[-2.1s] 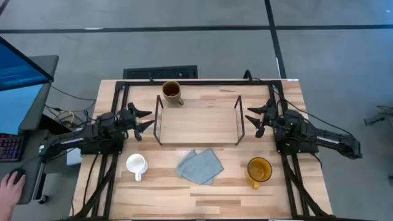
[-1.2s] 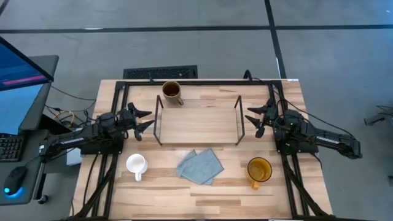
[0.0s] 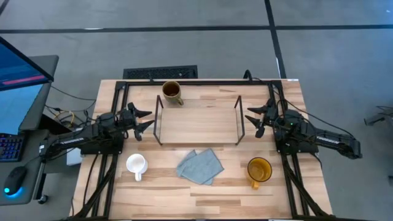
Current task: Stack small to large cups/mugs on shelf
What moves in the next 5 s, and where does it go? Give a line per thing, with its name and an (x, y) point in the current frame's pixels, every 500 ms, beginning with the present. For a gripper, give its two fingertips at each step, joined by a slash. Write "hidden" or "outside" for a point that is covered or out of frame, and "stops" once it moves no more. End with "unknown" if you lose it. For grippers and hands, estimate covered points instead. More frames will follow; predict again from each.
robot's right gripper: (245, 116)/(247, 108) (245, 116)/(247, 108) (245, 116)/(247, 108) (245, 116)/(247, 108) (245, 116)/(247, 108) (245, 116)/(247, 108) (248, 111)/(250, 104) (260, 102)/(263, 93) (261, 88)/(266, 79) (258, 71)/(265, 63) (249, 73)/(254, 65)

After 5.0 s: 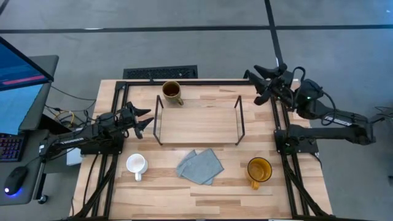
robot's right gripper: (249, 73)/(254, 65) (226, 70)/(230, 61) (205, 65)/(210, 55) (188, 80)/(190, 71) (181, 94)/(184, 86) (175, 106)/(179, 99) (177, 102)/(182, 96) (176, 104)/(181, 99) (177, 105)/(183, 100) (175, 103)/(181, 98) (178, 99)/(184, 95)

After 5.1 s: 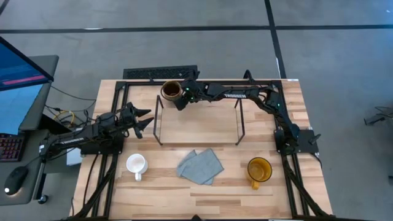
olive brown ceramic mug: (173, 92) (172, 92) (172, 92) (171, 93) (171, 92) (170, 92) (171, 91) (175, 90) (184, 97) (184, 108) (180, 111)
robot's right gripper: (177, 99)/(183, 95) (177, 100)/(181, 97) (178, 99)/(180, 98) (178, 101)/(179, 100) (177, 100)/(179, 98) (176, 98)/(178, 96) (177, 98)/(179, 96) (181, 96)/(182, 94) (193, 100)/(195, 98) (188, 114)/(190, 112) (184, 119)/(186, 118)

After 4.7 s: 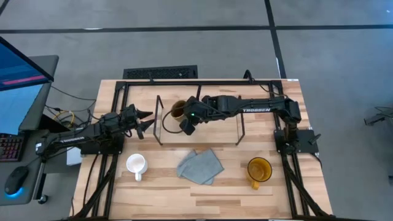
olive brown ceramic mug: (181, 111) (179, 112) (187, 114) (195, 114) (199, 113) (200, 113) (198, 113) (197, 114) (199, 115) (202, 112) (196, 108)
robot's right gripper: (187, 117)/(189, 115) (184, 119)/(186, 117) (191, 126)/(193, 124) (196, 130)/(199, 129) (199, 127)/(202, 126) (199, 125)/(201, 125) (194, 125)/(197, 125) (193, 127)/(196, 127) (195, 127)/(197, 127) (198, 124)/(200, 124) (190, 119)/(192, 119)

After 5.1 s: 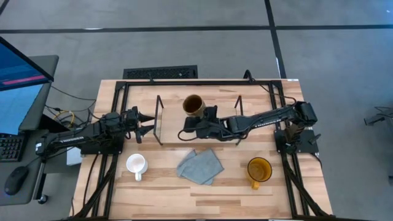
olive brown ceramic mug: (195, 107) (198, 106) (197, 106) (195, 107) (195, 114) (199, 116) (204, 117) (207, 118) stops
robot's right gripper: (189, 119)/(191, 119) (191, 119)/(192, 119) (190, 119)/(191, 119) (189, 120)/(190, 119) (189, 126)/(190, 126) (193, 126)/(193, 126) (197, 126)/(198, 126) (200, 130)/(200, 130) (199, 132)/(200, 132) (198, 131)/(200, 132) (195, 130)/(196, 130)

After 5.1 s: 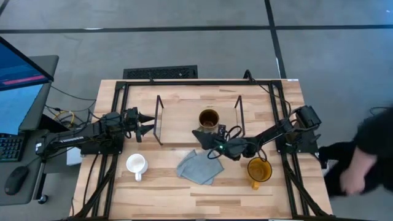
robot's right gripper: (192, 131)/(193, 130) (174, 127)/(176, 125) (174, 122)/(176, 121) (183, 123)/(183, 123) (192, 128)/(192, 128) (191, 133)/(191, 133) (194, 132)/(195, 132) (203, 131)/(203, 131) (200, 119)/(200, 119) (209, 109)/(209, 109) (211, 117)/(211, 117)

